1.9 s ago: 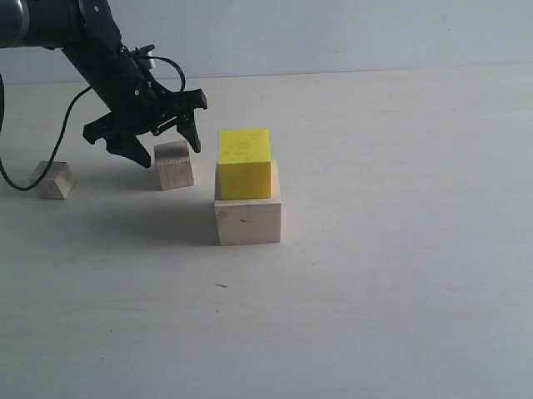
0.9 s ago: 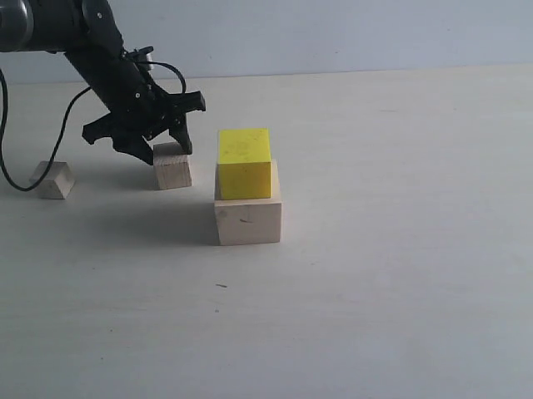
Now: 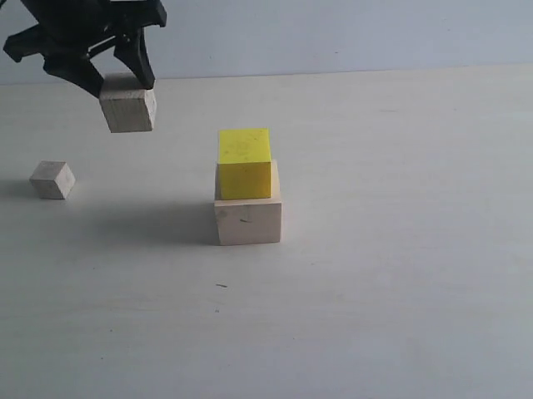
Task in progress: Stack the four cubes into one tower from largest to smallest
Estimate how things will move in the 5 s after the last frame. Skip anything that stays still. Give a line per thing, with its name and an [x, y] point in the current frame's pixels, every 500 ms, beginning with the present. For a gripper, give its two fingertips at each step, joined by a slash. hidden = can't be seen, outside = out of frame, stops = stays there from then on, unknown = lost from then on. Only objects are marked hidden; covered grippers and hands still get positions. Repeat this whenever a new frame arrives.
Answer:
medium wooden cube: [128, 102] [179, 77] [246, 80] [246, 99] [243, 108] [241, 113] [241, 121] [240, 124] stops
robot's left gripper: [107, 94]/[152, 84] [155, 69]/[208, 57] [218, 75]/[275, 55] [222, 99]/[276, 82] [217, 93]/[271, 81] [216, 105]/[269, 94] [215, 111]/[267, 102] [215, 115]/[267, 107] stops
robot's right gripper: outside outside outside [418, 89]/[418, 88] [419, 87]/[419, 87] [418, 87]/[418, 87] stops

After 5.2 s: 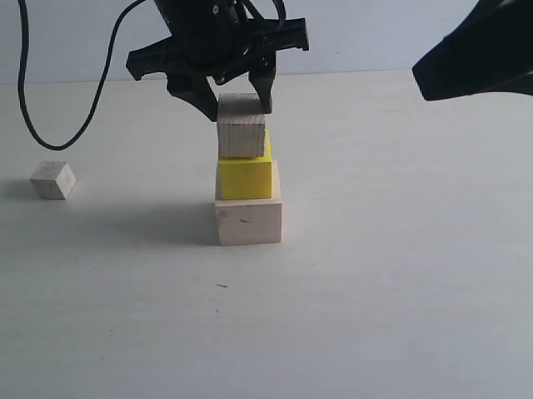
medium wooden cube: [242, 126] [243, 127] [243, 128] [243, 128] [243, 128] [243, 128] [245, 127] [250, 126] [257, 127] stops
robot's left gripper: [216, 116]/[268, 108] [213, 116]/[271, 107] [212, 115]/[270, 107] [212, 114]/[270, 109] [212, 113]/[270, 110] [213, 112]/[270, 111] [221, 111]/[262, 110] [221, 110]/[261, 110] [239, 107]/[242, 107] [218, 62]/[219, 62] [151, 16]/[152, 16]
robot's right gripper: [415, 85]/[416, 85] [415, 86]/[415, 85] [415, 86]/[415, 85] [415, 86]/[415, 85] [415, 86]/[415, 85] [415, 86]/[415, 85] [415, 86]/[415, 85] [415, 86]/[415, 85] [416, 85]/[416, 85] [433, 48]/[433, 48] [430, 18]/[431, 18]

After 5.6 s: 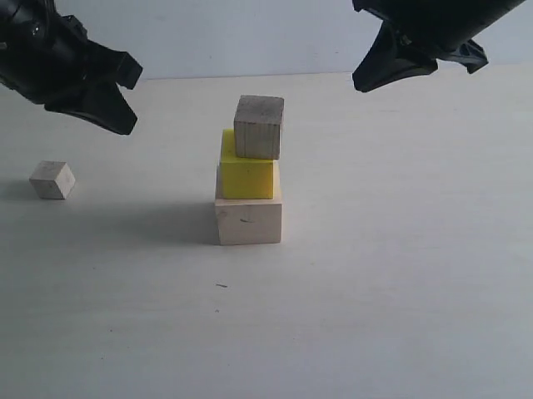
medium wooden cube: [259, 127] [259, 127] [259, 127] [259, 127] [259, 127] [258, 127] [250, 127] [249, 127] [249, 127] [242, 129] [242, 129]
robot's left gripper: [131, 127]/[132, 127] [144, 103]/[144, 103] [182, 118]/[182, 118] [190, 112]/[191, 112] [191, 113]/[192, 113] [192, 113]/[192, 113] [192, 113]/[192, 113] [192, 113]/[192, 113] [192, 112]/[192, 112] [192, 115]/[193, 115] [200, 127]/[201, 127]
robot's right gripper: [352, 86]/[352, 87] [313, 112]/[313, 112] [302, 107]/[302, 107] [301, 106]/[302, 106] [293, 114]/[294, 115] [290, 124]/[290, 124] [276, 127]/[276, 127] [274, 130]/[274, 130] [279, 133]/[279, 133] [274, 146]/[274, 146] [274, 140]/[275, 140]

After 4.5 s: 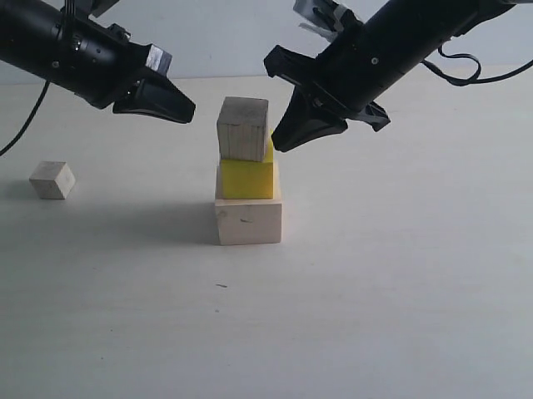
robot's left gripper: [192, 115]/[193, 115] [200, 127]/[201, 127] [214, 147]/[214, 147] [213, 146]/[213, 146] [215, 145]/[215, 145] [216, 145]/[216, 145] [216, 145]/[216, 145] [216, 145]/[216, 145] [216, 145]/[217, 145] [203, 142]/[204, 142] [192, 163]/[192, 163]
robot's right gripper: [274, 146]/[274, 146] [274, 140]/[275, 140] [275, 140]/[275, 140] [275, 134]/[275, 134] [271, 127]/[271, 127] [271, 124]/[271, 124] [271, 123]/[271, 124] [271, 123]/[271, 123] [276, 126]/[276, 126] [292, 132]/[292, 132] [292, 154]/[292, 154]

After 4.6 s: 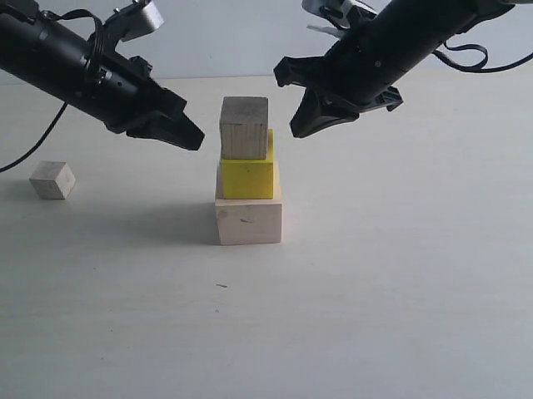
robot's left gripper: [201, 143]/[201, 143] [193, 161]/[194, 161] [194, 161]/[195, 161] [194, 161]/[195, 161] [194, 161]/[195, 161] [194, 161]/[195, 161] [194, 161]/[195, 161] [139, 99]/[140, 99] [90, 91]/[91, 91] [62, 124]/[100, 123] [30, 149]/[74, 152]
robot's right gripper: [293, 132]/[293, 133] [289, 151]/[289, 151] [277, 158]/[278, 158] [275, 156]/[276, 156] [275, 154]/[276, 154] [274, 152]/[275, 152] [276, 152]/[276, 152] [343, 63]/[343, 63] outside outside outside

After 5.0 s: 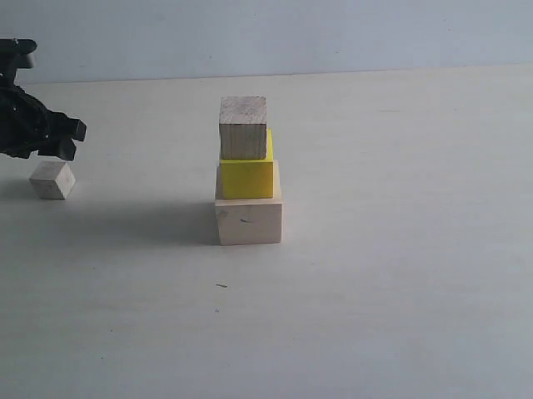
small wooden cube: [52, 180] [52, 180] [52, 180] [54, 174] [67, 124] [93, 58] [123, 33] [161, 38] [199, 54] [218, 63] [227, 63]
robot's left gripper: [30, 149]/[74, 152] [23, 160]/[71, 163] [28, 174]/[75, 176] [37, 175]/[68, 177] [27, 148]/[60, 149] [67, 32]/[96, 28] [125, 36]/[161, 27] [142, 46]/[185, 39] [178, 59]/[221, 51] [205, 55]/[251, 51] [207, 64]/[254, 59]

